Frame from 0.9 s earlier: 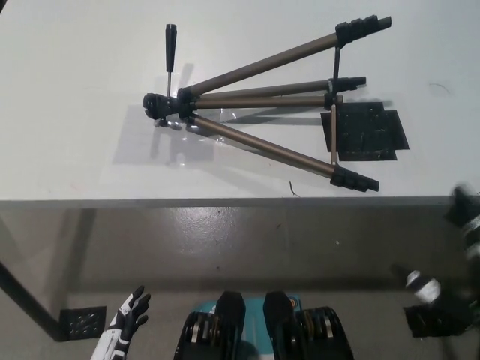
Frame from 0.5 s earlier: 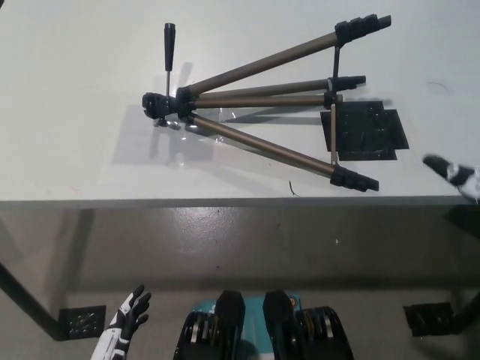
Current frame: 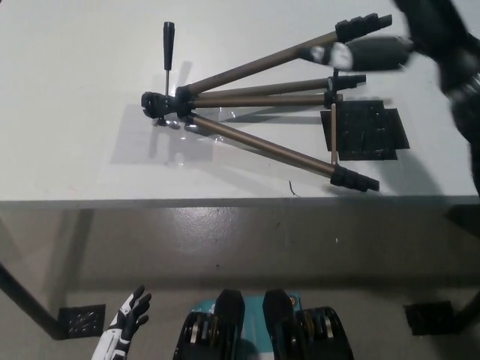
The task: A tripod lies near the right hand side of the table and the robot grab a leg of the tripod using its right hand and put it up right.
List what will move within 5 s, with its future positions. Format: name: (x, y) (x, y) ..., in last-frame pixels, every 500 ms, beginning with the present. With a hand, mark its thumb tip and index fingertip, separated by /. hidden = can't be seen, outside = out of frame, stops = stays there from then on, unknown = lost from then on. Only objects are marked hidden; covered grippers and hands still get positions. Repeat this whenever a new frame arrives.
bronze and black tripod: (275, 101) (275, 101) (275, 101) (281, 101) (285, 101) (293, 81) (312, 36) (321, 15) (299, 57) (294, 57) (293, 57)
left robot hand: (143, 286)/(149, 295) (144, 290)/(151, 299) (146, 296)/(154, 303) (147, 295)/(155, 303) (147, 295)/(155, 303) (148, 295)/(155, 303) (152, 297)/(159, 305) (161, 301)/(167, 310) (163, 303)/(168, 311) stops
right robot hand: (299, 52)/(360, 0) (261, 59)/(269, 0) (290, 90)/(270, 30) (302, 86)/(288, 53) (307, 79)/(288, 48) (323, 58)/(306, 27) (344, 15)/(345, 0) (359, 3)/(371, 0) (343, 72)/(345, 58) (326, 77)/(368, 46) (313, 89)/(361, 42)

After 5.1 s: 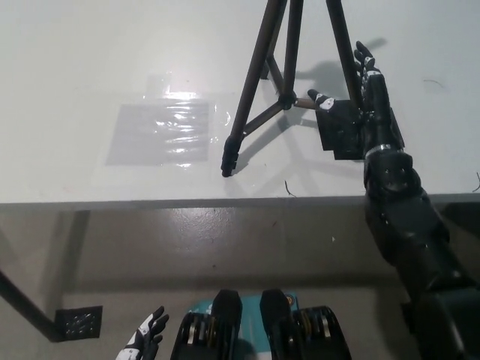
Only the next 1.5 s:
right robot hand: (311, 92)/(359, 42) (329, 117)/(377, 53) (350, 174)/(402, 108) (351, 252)/(413, 268)

